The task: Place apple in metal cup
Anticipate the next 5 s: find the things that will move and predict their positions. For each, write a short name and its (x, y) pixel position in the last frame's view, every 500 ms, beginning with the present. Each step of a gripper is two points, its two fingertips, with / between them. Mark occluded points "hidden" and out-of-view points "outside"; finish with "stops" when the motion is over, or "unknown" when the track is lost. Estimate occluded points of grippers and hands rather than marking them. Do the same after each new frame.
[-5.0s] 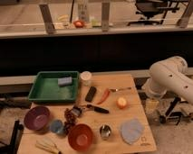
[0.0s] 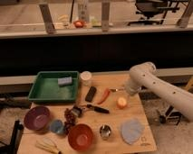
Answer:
robot's right gripper: (130, 104)/(121, 86) (128, 105)/(119, 89) (127, 107)/(117, 91) (126, 108)/(116, 92) (126, 108)/(116, 92) (126, 107)/(116, 93) (124, 105)/(117, 94) (121, 100)/(120, 97) (124, 102)/(118, 94) (127, 105)/(116, 90) (128, 105)/(117, 90)

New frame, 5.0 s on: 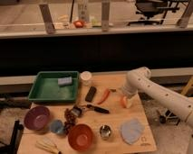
red-yellow apple: (125, 102) (125, 101) (124, 101) (124, 101) (124, 100) (123, 100) (123, 100) (123, 99) stops
robot's right gripper: (128, 105)/(117, 90) (129, 105)/(118, 90) (128, 105)/(117, 91) (128, 105)/(117, 91) (128, 105)/(117, 91) (127, 103)/(117, 91) (125, 100)/(118, 93) (124, 98)/(120, 93) (128, 102)/(118, 90) (129, 102)/(118, 89) (130, 102)/(119, 89)

